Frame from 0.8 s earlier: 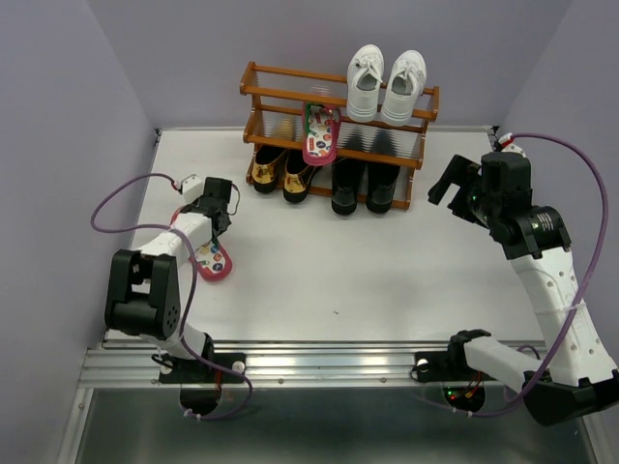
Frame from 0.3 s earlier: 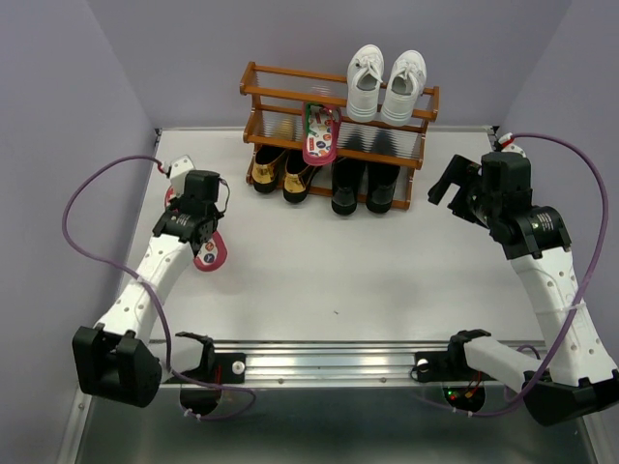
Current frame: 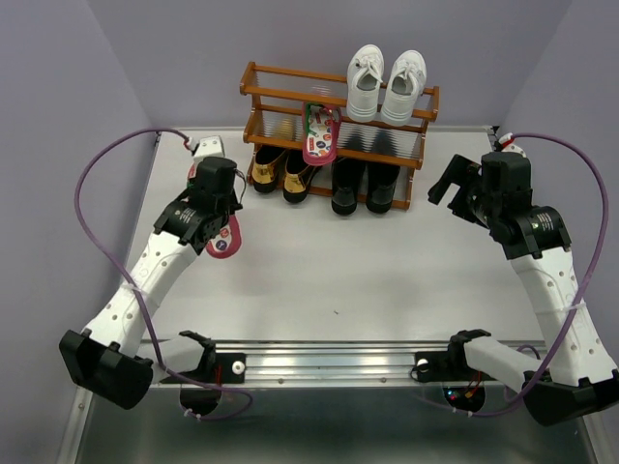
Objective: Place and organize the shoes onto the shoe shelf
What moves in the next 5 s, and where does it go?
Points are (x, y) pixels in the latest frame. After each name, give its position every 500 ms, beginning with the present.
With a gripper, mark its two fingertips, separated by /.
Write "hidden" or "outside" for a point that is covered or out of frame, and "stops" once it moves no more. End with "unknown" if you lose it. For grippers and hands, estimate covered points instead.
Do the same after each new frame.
pink patterned flip-flop: (213, 210) (260, 180) (267, 160) (273, 145) (276, 137) (278, 134) stops
robot's left gripper: (223, 197)/(223, 197) (265, 169)/(265, 169) (272, 139)/(272, 139) (276, 136)/(276, 136) (282, 124)/(282, 124) (283, 119)/(283, 119) (284, 117)/(286, 117) (278, 111)/(293, 112) (274, 111)/(289, 112) (281, 124)/(293, 125) (288, 121)/(288, 121)

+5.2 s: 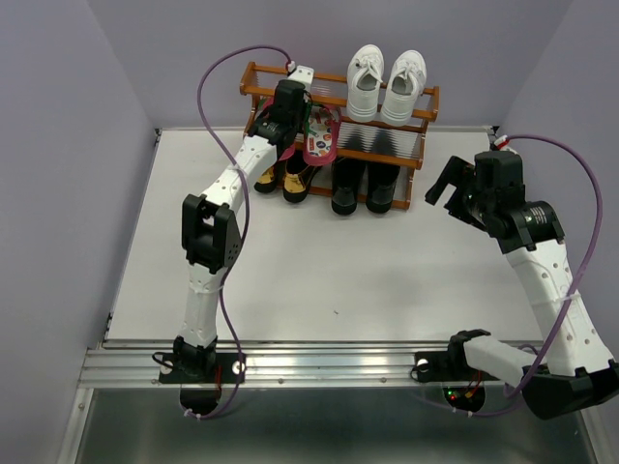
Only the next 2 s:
robot's left gripper: (290, 118)/(290, 118) (295, 115)/(295, 115) (293, 114)/(303, 117) (285, 122)/(306, 129) (278, 137)/(304, 142)
robot's right gripper: (429, 193)/(462, 210) (429, 193)/(462, 210) (429, 193)/(462, 210) (431, 192)/(464, 210) (434, 204)/(469, 221)

